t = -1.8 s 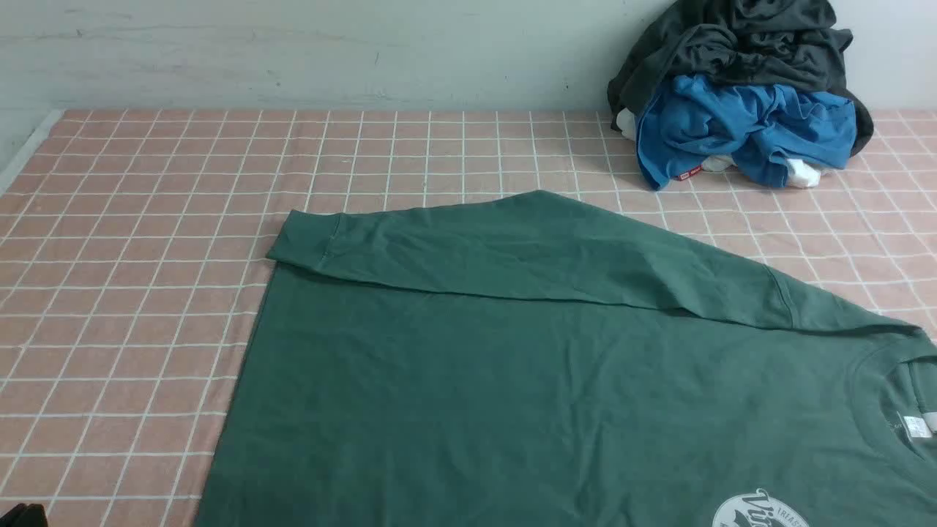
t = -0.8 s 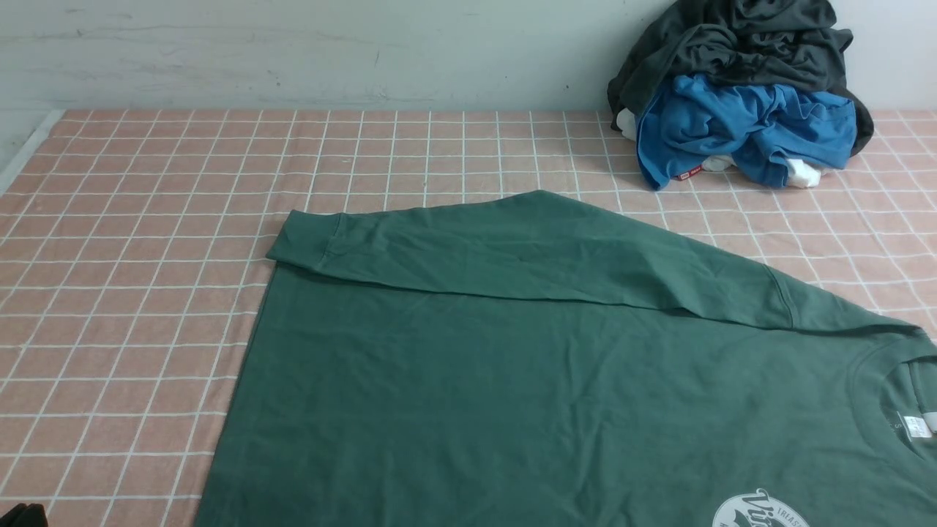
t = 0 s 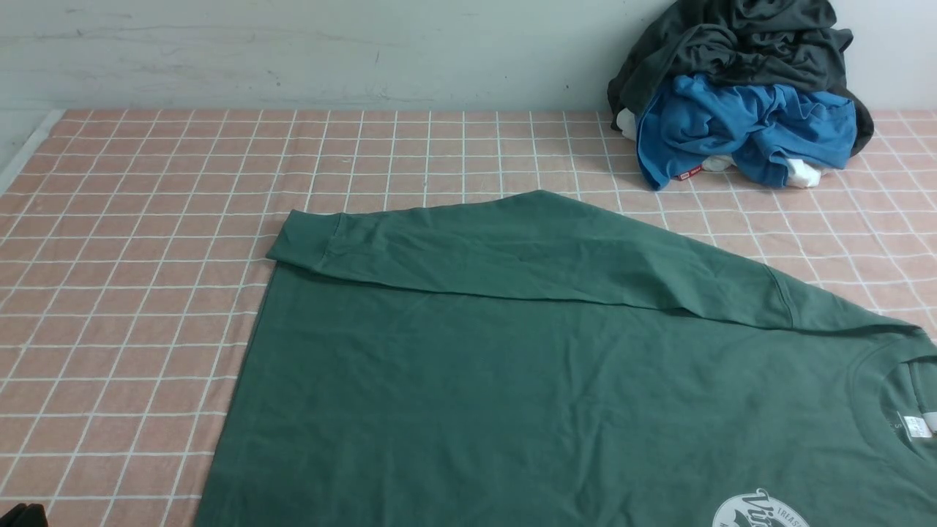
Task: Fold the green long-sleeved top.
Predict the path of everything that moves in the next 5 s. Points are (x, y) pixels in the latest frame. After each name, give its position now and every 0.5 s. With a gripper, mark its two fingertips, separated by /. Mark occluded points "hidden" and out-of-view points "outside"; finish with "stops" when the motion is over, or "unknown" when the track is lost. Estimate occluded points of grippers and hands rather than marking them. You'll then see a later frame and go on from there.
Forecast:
robot's left gripper: (39, 523)/(39, 523) (43, 522)/(43, 522) (100, 494)/(100, 494) (54, 434)/(54, 434) (62, 466)/(63, 467) (172, 525)/outside outside outside outside (319, 330)/(321, 333) (301, 322)/(308, 330)
robot's right gripper: outside outside outside outside outside (880, 522)/(880, 522) (872, 502)/(872, 502) (868, 492)/(868, 492) stops

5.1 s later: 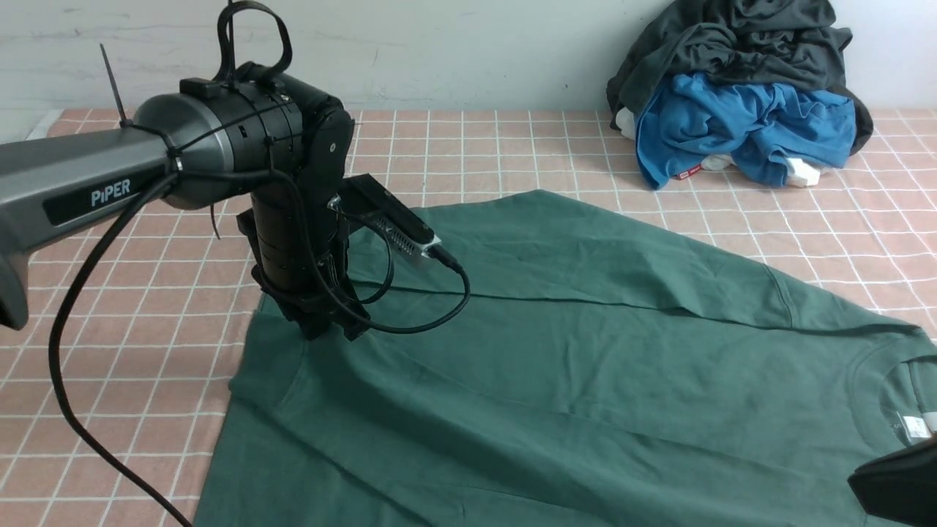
robot's left gripper: (301, 315)/(315, 330) (296, 253)/(331, 283) (317, 242)/(342, 277) (296, 247)/(320, 271) (295, 266)/(297, 268) (307, 261)/(310, 263) (275, 384)/(277, 387) (255, 461)/(265, 472) outside outside outside
robot's right gripper: (867, 491)/(867, 491) (858, 433)/(858, 433) (826, 392)/(826, 392) (809, 382)/(809, 382) (805, 374)/(805, 374) (809, 379)/(809, 379) (876, 375)/(876, 375) (859, 416)/(859, 416) (829, 519)/(852, 462) outside/(851, 463) outside/(851, 464)

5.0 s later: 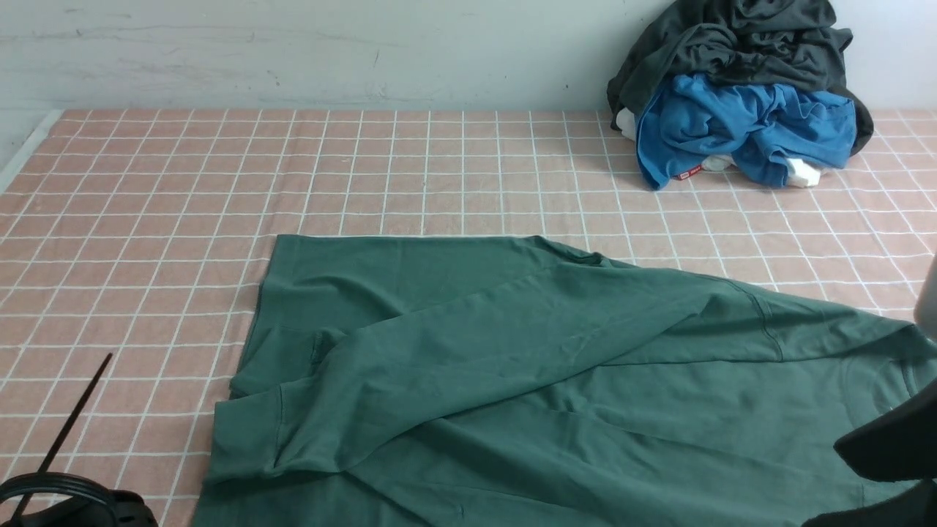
green long-sleeved top: (559, 401) (559, 401) (556, 401) (550, 401) (550, 401) (550, 401) (543, 394) (530, 382) (531, 360) (535, 337) (537, 329)
robot's left gripper: outside outside outside outside outside outside outside (211, 438)/(212, 439) (254, 229)/(256, 231) (272, 225)/(273, 226) (276, 227)/(288, 238)
robot's right gripper: outside/(851, 464) outside/(851, 465) (843, 526)/(868, 447) outside outside outside outside (791, 395)/(791, 393) (713, 254)/(713, 252) (700, 248)/(701, 246) (681, 239)/(696, 225)

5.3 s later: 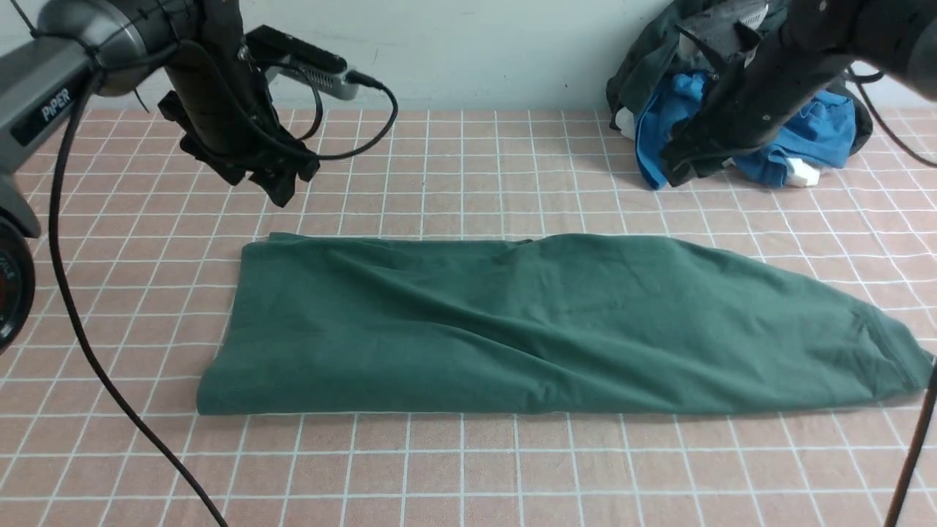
green long-sleeved top: (537, 329) (537, 330) (534, 331) (535, 330) (537, 328) (558, 284) (500, 311) (468, 331) stops
robot's left gripper: (244, 178)/(283, 197) (313, 363)/(313, 364) (300, 397)/(300, 397) (303, 398)/(303, 398) (299, 388)/(299, 388) (235, 208)/(235, 208) (1, 112)/(1, 112) outside outside (4, 132)/(4, 132) (16, 122)/(16, 122)
robot's right gripper: (670, 178)/(701, 162) (723, 240)/(750, 232) (887, 323)/(928, 324) (869, 360)/(936, 371) (912, 330)/(919, 330) (834, 54)/(841, 52) (401, 189)/(407, 186) (316, 265)/(343, 257) (369, 267)/(414, 244) (356, 365)/(392, 333) (348, 297)/(385, 267)

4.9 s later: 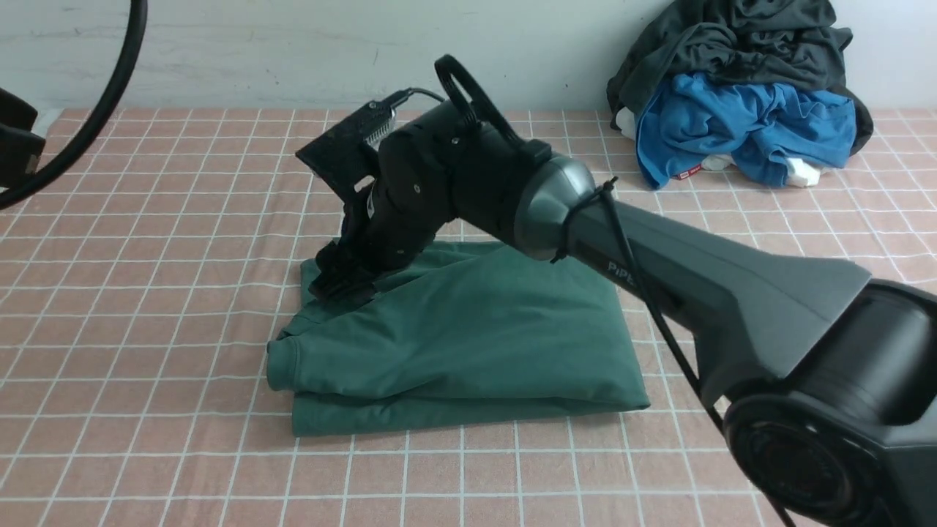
robot's left gripper: (8, 120)/(8, 120) outside outside outside outside outside outside outside outside outside outside
robot's right gripper: (339, 287)/(377, 256) (448, 143)/(464, 130) outside outside outside outside outside outside stops

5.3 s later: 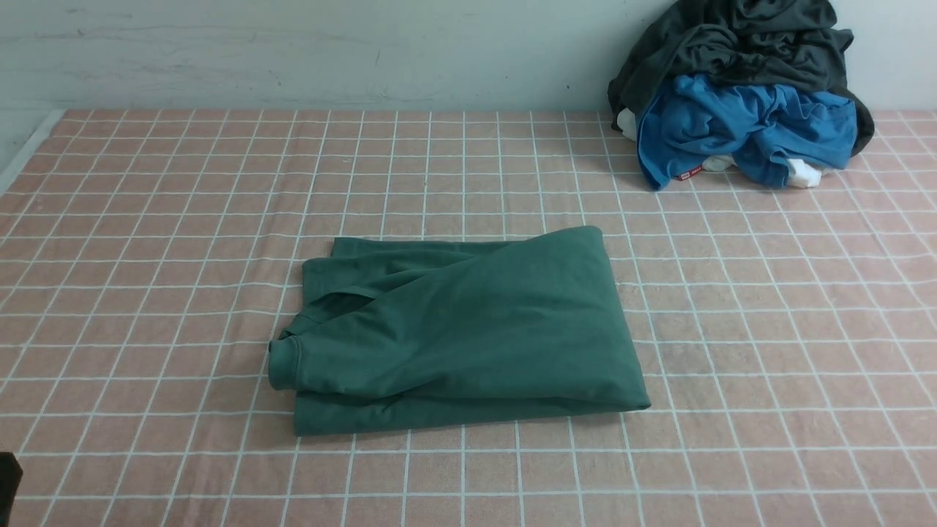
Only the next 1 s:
robot's left gripper: (11, 468)/(11, 468) (33, 521)/(33, 521) (32, 521)/(32, 521)

